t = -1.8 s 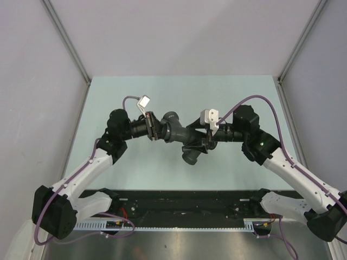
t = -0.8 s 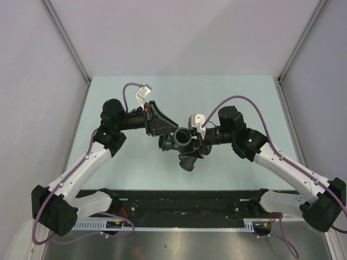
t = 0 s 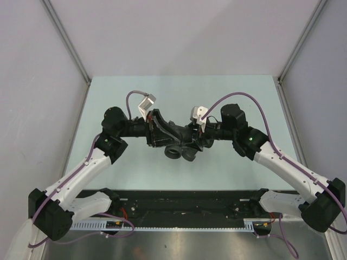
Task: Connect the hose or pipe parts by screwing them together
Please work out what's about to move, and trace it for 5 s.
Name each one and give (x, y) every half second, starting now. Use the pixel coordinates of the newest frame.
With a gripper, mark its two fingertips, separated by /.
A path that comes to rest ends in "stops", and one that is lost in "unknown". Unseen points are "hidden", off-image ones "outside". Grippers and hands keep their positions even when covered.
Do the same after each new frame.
dark grey tee pipe fitting: (175, 139) (175, 137) (177, 126) (179, 124) (181, 122) (180, 124) (180, 124) (180, 123) (181, 121) (179, 122) (177, 123)
dark grey branched pipe with spigot: (195, 145) (196, 142) (196, 134) (198, 133) (201, 131) (200, 134) (199, 135) (199, 134) (199, 134) (198, 137) (193, 142)
robot's left gripper: (181, 137)/(181, 142) (180, 139)/(179, 144) (180, 147)/(179, 152) (172, 142)/(174, 151) (169, 132)/(172, 139) (172, 132)/(174, 137) (167, 128)/(173, 136) (168, 134)/(168, 134) (181, 138)/(181, 138) (177, 130)/(177, 130) (174, 123)/(175, 124)
robot's right gripper: (183, 142)/(186, 127) (184, 140)/(188, 126) (185, 130)/(191, 116) (189, 129)/(194, 116) (191, 129)/(196, 115) (188, 133)/(193, 118) (190, 133)/(194, 119) (190, 131)/(195, 117) (190, 131)/(194, 117) (190, 135)/(194, 120) (186, 142)/(188, 127)

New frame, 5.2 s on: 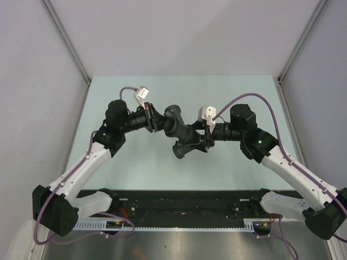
dark grey tee pipe fitting: (177, 123) (182, 125) (172, 125) (171, 142) (167, 146) (167, 148) (169, 151) (170, 153) (171, 151) (171, 148) (168, 147)
dark grey branched pipe with spigot: (189, 144) (177, 148) (186, 145) (187, 158) (184, 161) (185, 162) (186, 164) (187, 167) (187, 168) (184, 165) (181, 165)
robot's left gripper: (172, 120)/(174, 121) (172, 117)/(175, 120) (155, 120)/(161, 120) (148, 127)/(155, 124) (153, 140)/(160, 137) (159, 147)/(166, 145) (162, 151)/(164, 150) (165, 151)/(165, 150) (165, 151)/(166, 151) (165, 146)/(166, 146) (159, 145)/(164, 143)
robot's right gripper: (185, 144)/(187, 130) (184, 150)/(185, 136) (185, 143)/(187, 131) (184, 154)/(186, 145) (180, 157)/(183, 148) (178, 157)/(181, 148) (178, 161)/(182, 152) (180, 162)/(184, 154) (180, 164)/(184, 157) (178, 162)/(183, 155) (174, 160)/(178, 153)

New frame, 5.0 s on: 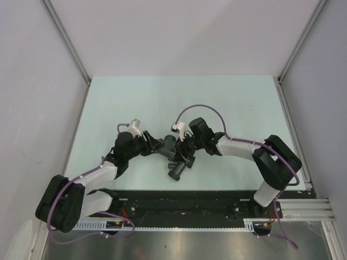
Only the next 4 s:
dark grey tee pipe fitting: (168, 147) (168, 147) (168, 146) (175, 135) (182, 123) (190, 116) (196, 118) stops
dark grey branched pipe with spigot: (181, 165) (181, 167) (180, 168) (183, 156) (187, 144) (192, 137) (196, 139) stops
robot's left gripper: (159, 146)/(164, 144) (162, 142)/(164, 141) (156, 139)/(163, 136) (150, 123)/(158, 123) (149, 132)/(158, 132) (149, 134)/(161, 133) (146, 125)/(157, 131) (143, 131)/(153, 139) (143, 131)/(153, 138)
robot's right gripper: (174, 160)/(178, 154) (174, 164)/(177, 157) (177, 163)/(180, 157) (189, 145)/(195, 138) (188, 132)/(196, 129) (188, 130)/(204, 126) (208, 121)/(228, 117) (214, 137)/(232, 135) (213, 136)/(230, 134)

